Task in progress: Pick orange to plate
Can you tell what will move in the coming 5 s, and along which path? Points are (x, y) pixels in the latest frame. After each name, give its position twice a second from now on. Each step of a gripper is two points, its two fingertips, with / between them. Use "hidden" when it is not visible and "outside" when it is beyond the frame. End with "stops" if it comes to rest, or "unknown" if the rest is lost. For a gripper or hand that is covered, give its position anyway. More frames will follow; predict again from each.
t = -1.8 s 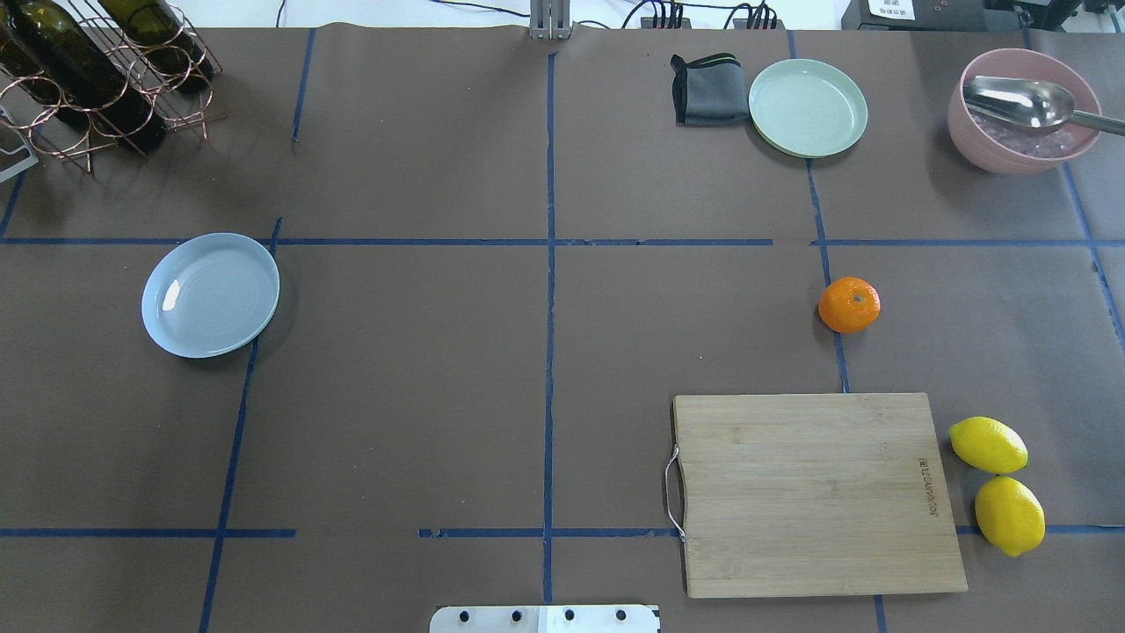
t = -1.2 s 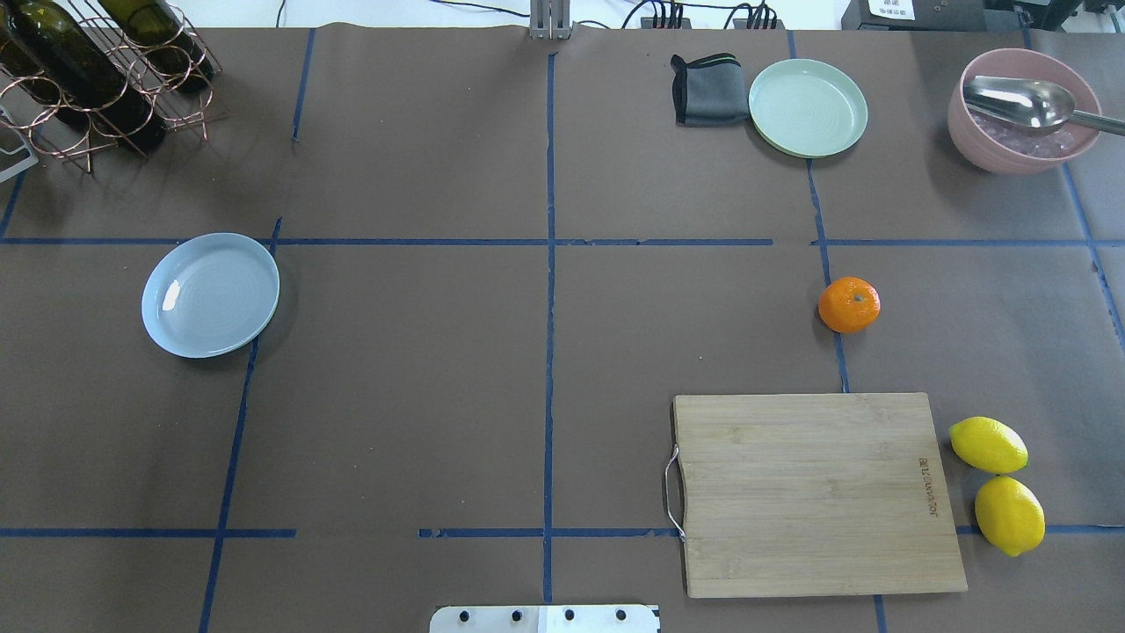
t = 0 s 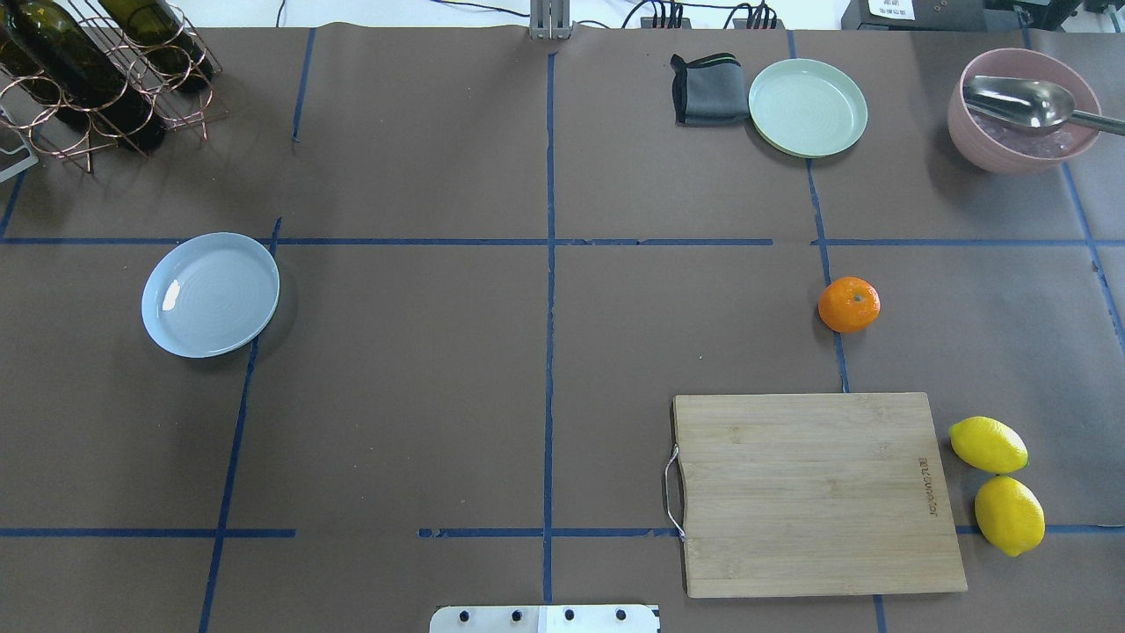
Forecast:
light blue plate: (211, 294) (211, 294) (211, 294) (212, 297) (212, 300) (214, 303) (244, 250) (365, 226) (524, 265) (545, 284) (552, 301)
robot's left gripper: outside (30, 252)/(94, 253) (90, 290)/(151, 285) (124, 308)/(176, 304) (145, 309)/(166, 308) (157, 313)/(160, 312) (160, 259)/(162, 259) (300, 227)/(302, 226) (453, 290)/(454, 289) (491, 316)/(493, 315) (471, 326)/(496, 311)

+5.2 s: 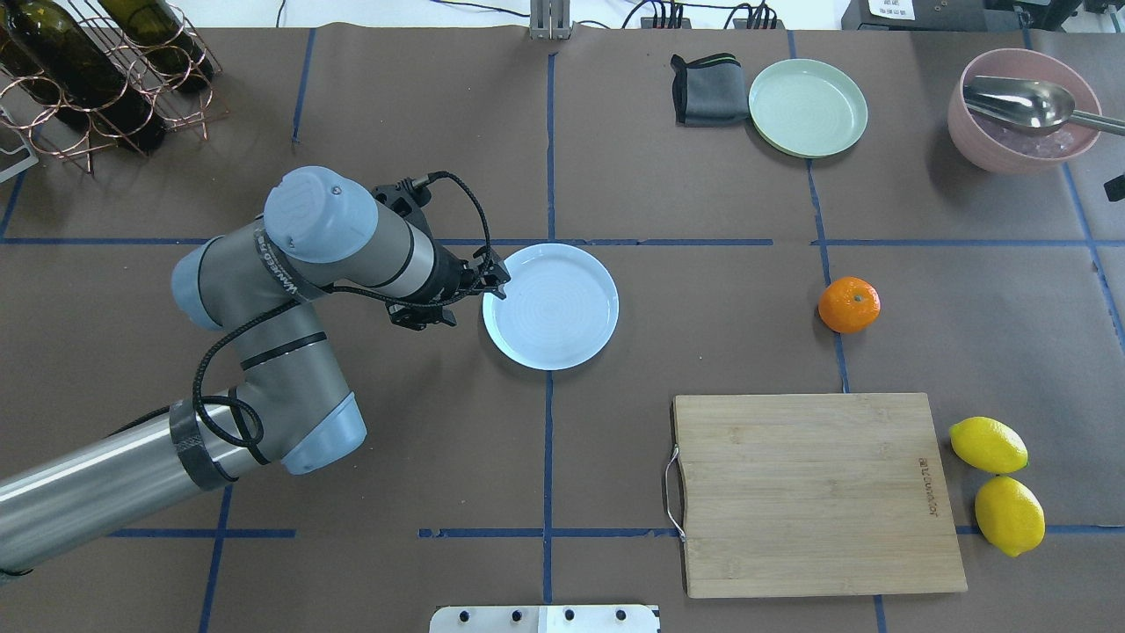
orange: (849, 304) (849, 304) (849, 304) (849, 304) (849, 304) (849, 304) (848, 304) (840, 294) (798, 269) (703, 269) (607, 287)
robot's left gripper: (456, 317)/(495, 297) (385, 284)/(447, 266) (340, 262)/(404, 245) (295, 269)/(359, 253) (250, 256)/(315, 241) (237, 257)/(302, 242) (234, 258)/(299, 243) (232, 258)/(298, 242) (178, 221)/(248, 213) (49, 181)/(127, 188) outside/(15, 205)
robot's right gripper: (1112, 194)/outside (1014, 204)/(1081, 207) (891, 241)/(956, 244) (844, 279)/(908, 278) (832, 307)/(895, 304) (818, 311)/(879, 307) (815, 309)/(877, 305) (820, 301)/(868, 297) (779, 269)/(827, 266) (679, 267)/(729, 266) (574, 287)/(626, 286)

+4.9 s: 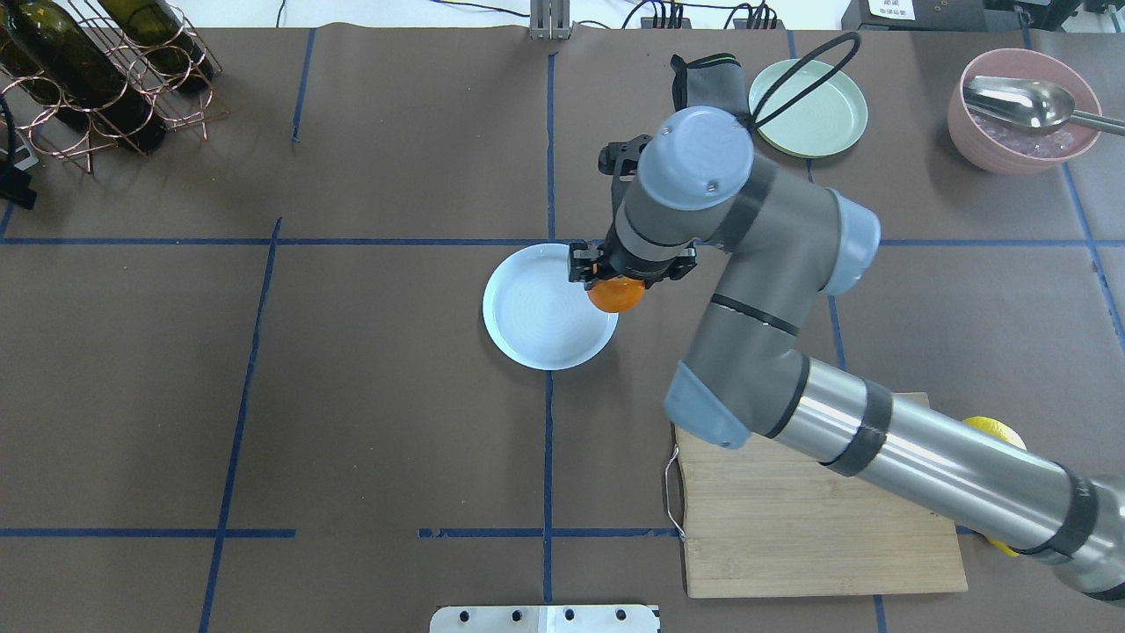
orange: (617, 285) (572, 294) (549, 299) stops
robot's left gripper: outside/(34, 201) outside outside outside outside outside outside outside stops
robot's right gripper: (596, 283)/(648, 281) (540, 300)/(590, 298) (518, 298)/(577, 295) (511, 274)/(578, 272) (642, 212)/(717, 204) (901, 149)/(974, 133) (1076, 156)/outside outside outside outside outside

